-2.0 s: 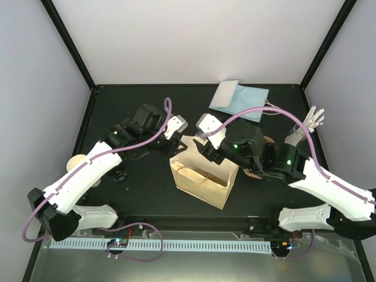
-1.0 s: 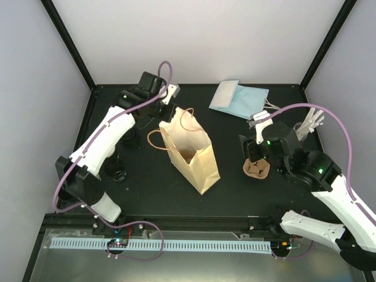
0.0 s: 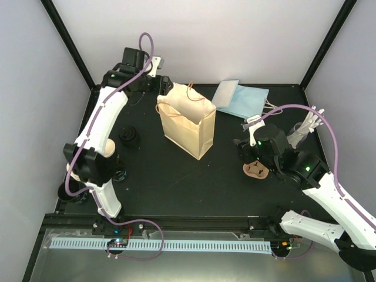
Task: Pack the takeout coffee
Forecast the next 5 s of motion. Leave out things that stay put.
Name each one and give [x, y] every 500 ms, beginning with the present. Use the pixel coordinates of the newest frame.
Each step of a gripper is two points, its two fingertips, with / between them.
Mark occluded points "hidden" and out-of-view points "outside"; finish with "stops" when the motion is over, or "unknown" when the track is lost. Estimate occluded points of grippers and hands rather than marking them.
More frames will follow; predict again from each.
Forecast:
black paper coffee cup: [107, 152] [107, 152] [107, 152] [107, 151] [106, 150] [106, 149] [109, 126] [137, 146] hidden hidden hidden
left gripper: [167, 94]/[172, 86] [134, 135]/[137, 116] [126, 151]/[125, 134] [119, 152]/[124, 137] [115, 152]/[119, 139] [111, 152]/[114, 142] [111, 136]/[111, 120] [131, 158]/[136, 140] [156, 176]/[163, 158] [173, 181]/[182, 164] [190, 185]/[201, 169]
right gripper: [234, 140]/[241, 159] [226, 139]/[233, 158] [227, 143]/[235, 163] [230, 143]/[238, 161] [230, 143]/[239, 162] [231, 143]/[239, 162] [231, 144]/[239, 163] [230, 144]/[238, 163] [228, 149]/[234, 167] [229, 153]/[234, 169] [229, 156]/[233, 172]

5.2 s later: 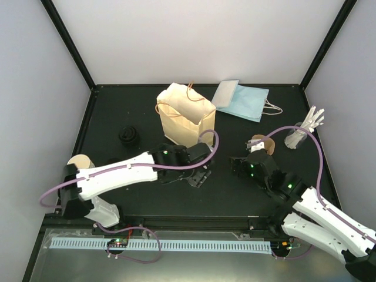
left gripper: [199, 187]/[210, 172] [158, 164]/[161, 146] [138, 147]/[136, 129] [123, 138]/[134, 126] [122, 135]/[136, 127] [121, 134]/[135, 128] [120, 134]/[135, 128] stops
right gripper: [230, 157]/[233, 173] [228, 157]/[230, 174] [227, 162]/[230, 179] stops

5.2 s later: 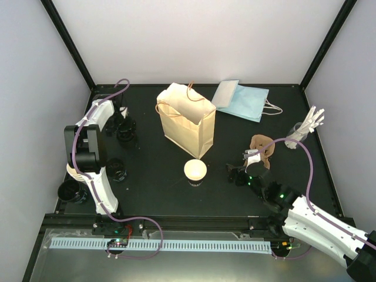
black plastic cup lid: [126, 133] [126, 133] [126, 133] [125, 133] [135, 138] [162, 155] [187, 171] [194, 169] [196, 169] stops
left gripper: [117, 134]/[134, 129] [117, 134]/[134, 129] [117, 134]/[134, 129] [117, 134]/[133, 128] [128, 142]/[143, 133] [155, 164]/[168, 150] [180, 185]/[192, 165] [188, 183]/[200, 166] [192, 182]/[204, 168] [195, 181]/[207, 169] [197, 180]/[209, 169]

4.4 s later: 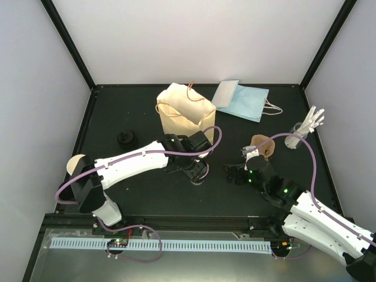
right gripper: [223, 164]/[227, 182] [223, 164]/[227, 181] [221, 166]/[227, 180] [218, 167]/[226, 180] [215, 166]/[224, 179] [212, 165]/[221, 177] [209, 163]/[216, 173] [208, 162]/[216, 172] [209, 160]/[217, 170] [211, 159]/[219, 169] [212, 158]/[219, 167]

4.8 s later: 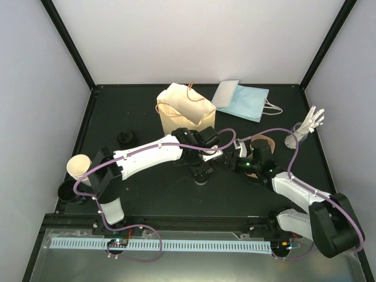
right gripper: [212, 158]/[220, 167] [211, 158]/[219, 167] [210, 159]/[217, 167] [210, 159]/[217, 168] [209, 159]/[216, 168] [209, 160]/[216, 169] [213, 162]/[220, 173] [222, 163]/[230, 176] [228, 162]/[235, 176] [228, 161]/[236, 175] [225, 163]/[233, 176]

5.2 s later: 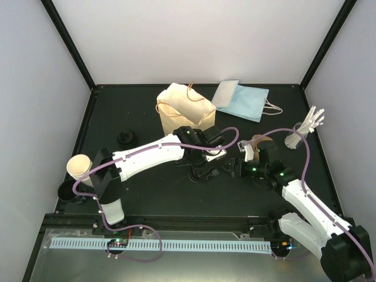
left gripper: [203, 181]/[218, 172] [202, 179]/[216, 171] [199, 180]/[214, 170] [198, 176]/[213, 167] [192, 175]/[207, 164] [185, 173]/[198, 162] [180, 174]/[193, 161] [178, 177]/[190, 163] [177, 180]/[189, 165] [175, 180]/[185, 164] [164, 170]/[169, 153]
right gripper: [222, 164]/[230, 177] [212, 165]/[222, 176] [209, 163]/[219, 175] [208, 162]/[217, 173] [208, 161]/[217, 172] [207, 159]/[217, 170] [211, 156]/[221, 168] [219, 148]/[227, 162] [223, 143]/[229, 157] [217, 146]/[223, 161] [192, 162]/[201, 176]

